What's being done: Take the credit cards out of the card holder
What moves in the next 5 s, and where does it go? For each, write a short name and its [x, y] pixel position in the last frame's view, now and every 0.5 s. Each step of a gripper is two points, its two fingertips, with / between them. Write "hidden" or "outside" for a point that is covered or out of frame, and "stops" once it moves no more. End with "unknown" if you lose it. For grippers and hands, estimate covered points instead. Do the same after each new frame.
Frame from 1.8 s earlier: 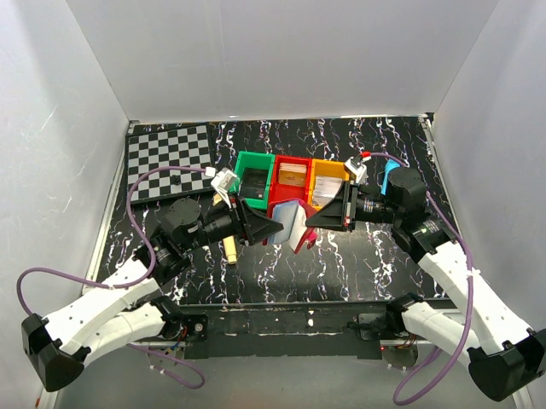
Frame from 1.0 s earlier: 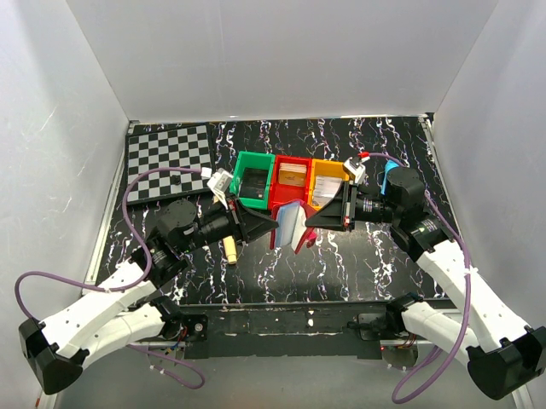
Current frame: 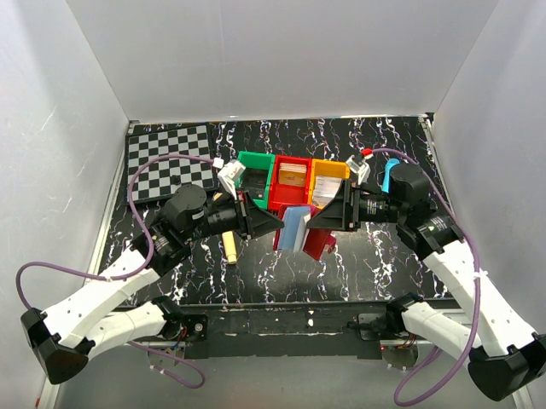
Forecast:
red card holder: [301, 230] [302, 229] [302, 226] [303, 227] [309, 229] [310, 229] [306, 231] [303, 239] [297, 244] [288, 245] [288, 259]
black credit card: hidden hidden hidden hidden [299, 227] [299, 227] [297, 228] [293, 237] [286, 242] [277, 242] [278, 257]
robot's left gripper: [283, 222]/[283, 222] [285, 221]/[285, 221] [283, 218]/[283, 218] [285, 218]/[285, 218] [296, 217]/[296, 217] [294, 218]/[294, 218] [291, 221]/[291, 221] [277, 234]/[282, 234] [254, 234]/[277, 234] [247, 235]/[269, 233] [270, 242]/[286, 244]
robot's right gripper: [308, 222]/[315, 224] [308, 218]/[320, 221] [307, 222]/[320, 225] [305, 220]/[318, 224] [304, 218]/[318, 222] [307, 219]/[319, 222] [313, 222]/[315, 223] [314, 230]/[314, 230] [310, 240]/[311, 240] [297, 237]/[297, 237] [301, 252]/[301, 252]

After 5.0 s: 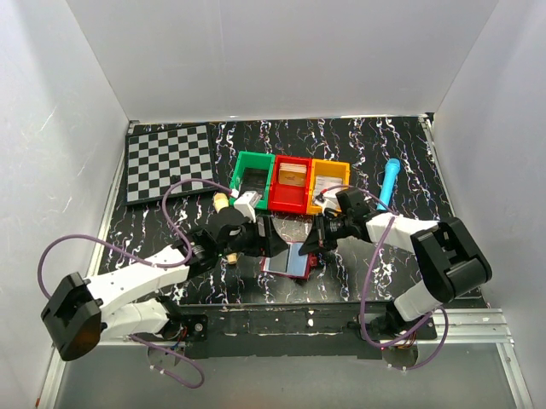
robot's left gripper: [270, 242]/[286, 244] [280, 249]/[281, 249] [283, 253]/[284, 253] [280, 257]/[281, 257] [280, 255]/[281, 255] [278, 254]/[279, 254] [273, 253]/[275, 253] [271, 255]/[272, 255] [270, 249]/[276, 249] [275, 256]/[279, 256] [276, 254]/[280, 253]
robot's right gripper: [301, 252]/[301, 252] [307, 255]/[307, 255] [302, 246]/[302, 246] [299, 251]/[308, 250] [306, 230]/[315, 228] [293, 254]/[294, 254] [304, 261]/[305, 261] [307, 255]/[308, 255] [305, 243]/[316, 243] [297, 248]/[306, 247] [295, 250]/[305, 250]

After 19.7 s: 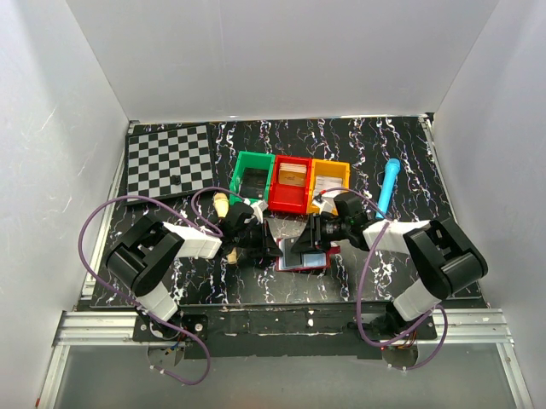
black credit card: [293, 252] [295, 251] [297, 250] [299, 249] [300, 249] [303, 247] [311, 243] [317, 238] [311, 232] [301, 244] [292, 255]
robot's left gripper: [282, 254]/[282, 254] [282, 254]/[282, 254] [282, 253]/[282, 253] [282, 253]/[282, 253] [282, 253]/[282, 253] [282, 254]/[282, 254] [281, 254]/[281, 254] [276, 239]/[289, 237] [259, 212]/[274, 214] [275, 224]/[280, 239] [281, 241]/[281, 246]
robot's right gripper: [292, 249]/[296, 251] [295, 248]/[299, 249] [297, 246]/[301, 247] [299, 246]/[301, 247] [302, 247]/[303, 247] [306, 248]/[306, 248] [312, 247]/[312, 247] [323, 237]/[323, 237] [311, 233]/[311, 233] [297, 249]/[297, 249] [293, 254]/[293, 254]

